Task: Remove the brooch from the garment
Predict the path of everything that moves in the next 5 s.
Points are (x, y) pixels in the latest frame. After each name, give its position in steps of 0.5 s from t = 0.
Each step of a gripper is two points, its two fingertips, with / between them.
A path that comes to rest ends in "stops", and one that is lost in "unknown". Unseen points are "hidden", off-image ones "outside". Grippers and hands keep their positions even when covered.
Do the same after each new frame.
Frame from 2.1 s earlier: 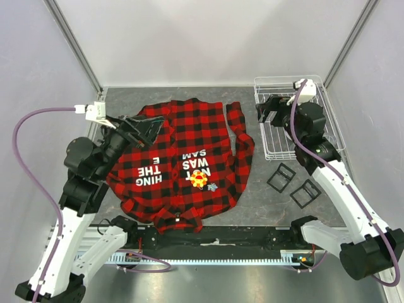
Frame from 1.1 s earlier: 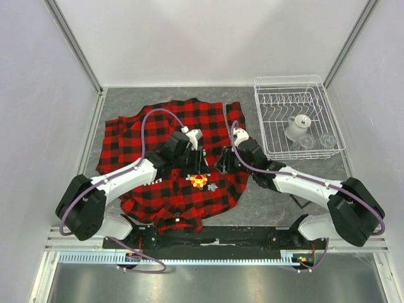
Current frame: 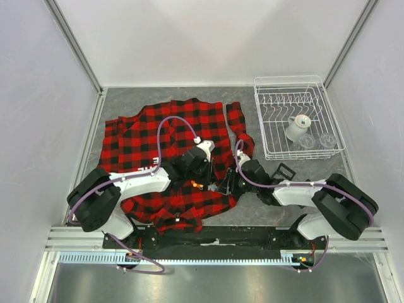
robot's left gripper: (214, 179)/(217, 179) (212, 180)/(213, 180) (207, 181)/(214, 182) (214, 186)/(219, 187) (210, 186)/(221, 190) (212, 186)/(221, 190) (208, 187)/(216, 190) (212, 186)/(214, 187) (213, 185)/(213, 185) (209, 187)/(209, 187) (207, 188)/(210, 188)

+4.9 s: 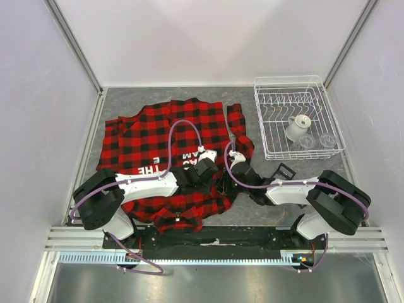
robot's left gripper: (208, 187)/(210, 188) (206, 187)/(210, 188) (203, 188)/(210, 189) (195, 177)/(202, 177) (202, 181)/(205, 181) (205, 182)/(207, 182) (215, 187)/(219, 187) (195, 176)/(202, 175) (184, 183)/(192, 182) stops
robot's right gripper: (216, 188)/(217, 188) (214, 188)/(215, 187) (210, 188)/(211, 187) (209, 187)/(210, 187) (209, 187)/(210, 187) (209, 186)/(212, 186) (225, 181)/(230, 180) (214, 184)/(218, 182) (205, 187)/(213, 184) (207, 189)/(215, 185) (207, 189)/(219, 184)

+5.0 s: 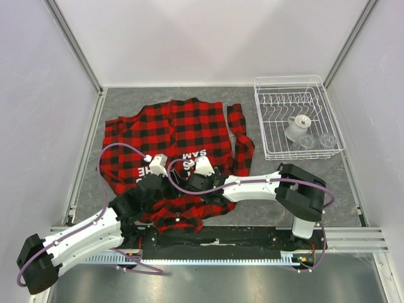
robot's left gripper: (184, 184)/(192, 183) (184, 184)/(192, 183) (189, 186)/(196, 186) (201, 187)/(206, 187) (209, 188)/(212, 188) (214, 188)/(216, 188) (219, 188)/(221, 187) (220, 187)/(222, 187) (220, 185)/(221, 185) (212, 179)/(218, 180) (215, 177)/(221, 181)
robot's right gripper: (207, 189)/(219, 184) (208, 187)/(214, 184) (214, 185)/(215, 184) (216, 183)/(216, 183) (220, 181)/(221, 181) (222, 181)/(228, 181) (220, 180)/(230, 180) (223, 182)/(227, 182) (222, 187)/(225, 187) stops

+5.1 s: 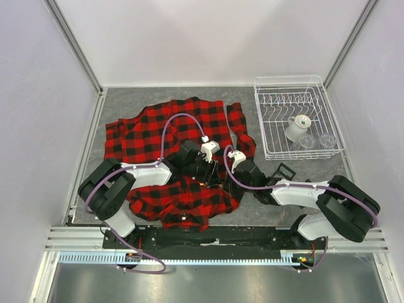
small leaf-shaped brooch: (222, 184) (223, 184) (223, 184) (223, 184) (225, 183) hidden hidden (208, 201) (208, 201) (207, 195) (205, 188)
robot's left gripper: (216, 178)/(221, 182) (215, 181)/(220, 185) (217, 182)/(220, 184) (216, 182)/(220, 185) (207, 188)/(211, 189) (204, 184)/(210, 186) (204, 187)/(208, 192) (208, 196)/(209, 199) (208, 197)/(208, 198) (206, 194)/(206, 194) (202, 181)/(202, 181)
robot's right gripper: (222, 188)/(222, 188) (222, 186)/(222, 186) (223, 187)/(223, 187) (225, 187)/(225, 187) (229, 184)/(229, 184) (233, 181)/(233, 181) (214, 200)/(214, 200) (211, 202)/(211, 202) (212, 202)/(212, 202) (209, 205)/(215, 195) (200, 205)/(207, 198)

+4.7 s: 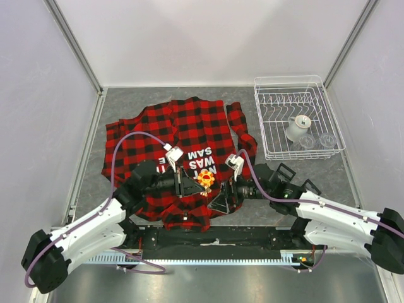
robot's left gripper: (204, 188)/(204, 188) (201, 179)/(201, 179) (203, 184)/(203, 184) (204, 188)/(204, 188) (204, 190)/(204, 190) stops
robot's right gripper: (208, 206)/(217, 195) (196, 203)/(202, 196) (192, 197)/(197, 190) (205, 187)/(214, 175) (212, 205)/(214, 198) (209, 201)/(210, 196) (207, 199)/(209, 193) (206, 198)/(207, 193) (205, 196)/(206, 193) stops

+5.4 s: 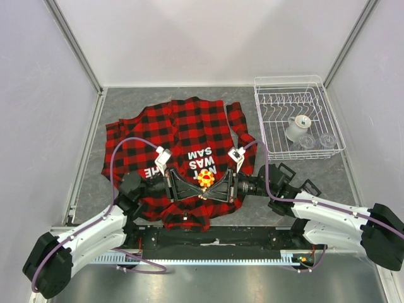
small leaf-shaped brooch: (203, 194) (205, 192) (206, 189) (208, 187) hidden hidden hidden hidden hidden hidden hidden
robot's left gripper: (202, 191)/(202, 191) (203, 190)/(203, 190) (203, 190)/(203, 190) (205, 183)/(205, 183) (232, 179)/(232, 179) (261, 185)/(261, 185) (281, 178)/(281, 178) stops
robot's right gripper: (204, 193)/(204, 193) (206, 192)/(206, 192) (207, 192)/(208, 189) (215, 187)/(225, 177) (257, 156)/(276, 157) (312, 139)/(331, 146) (329, 143)/(348, 150) (334, 146)/(353, 153) stops

